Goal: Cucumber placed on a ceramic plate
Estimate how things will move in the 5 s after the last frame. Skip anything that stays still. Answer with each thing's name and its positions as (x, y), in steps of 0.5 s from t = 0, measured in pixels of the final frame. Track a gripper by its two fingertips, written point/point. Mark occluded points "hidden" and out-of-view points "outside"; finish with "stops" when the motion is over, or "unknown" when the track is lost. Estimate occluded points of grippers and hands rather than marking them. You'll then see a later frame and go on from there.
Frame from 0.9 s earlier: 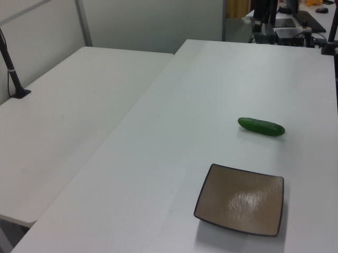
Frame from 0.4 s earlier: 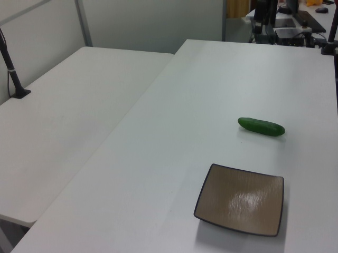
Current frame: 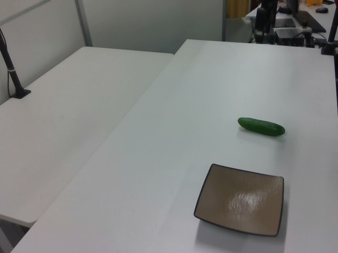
green cucumber: (261, 126) (261, 126) (261, 126) (261, 126) (261, 126) (261, 126) (261, 117) (263, 99) (263, 67) (258, 68) (259, 98)
gripper: (266, 34)/(260, 44) (269, 60)/(263, 71) (271, 91)/(268, 103) (266, 108)/(262, 121) (263, 118)/(259, 130) (262, 125)/(258, 135) (260, 127)/(258, 133) (263, 102)/(260, 108) (263, 65)/(261, 70) (254, 68)/(253, 72) (261, 98)/(260, 105)

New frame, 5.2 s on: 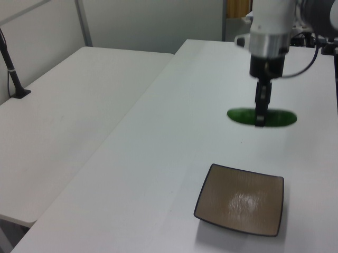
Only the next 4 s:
green cucumber: (262, 118) (255, 160) (249, 183) (245, 195) stops
gripper: (260, 120)/(259, 127) (255, 161)/(254, 169) (249, 183)/(247, 191) (249, 185)/(246, 200) (248, 155)/(244, 172) (272, 93)/(266, 109) (272, 44)/(261, 54) (263, 34)/(257, 43) (253, 35)/(248, 44)

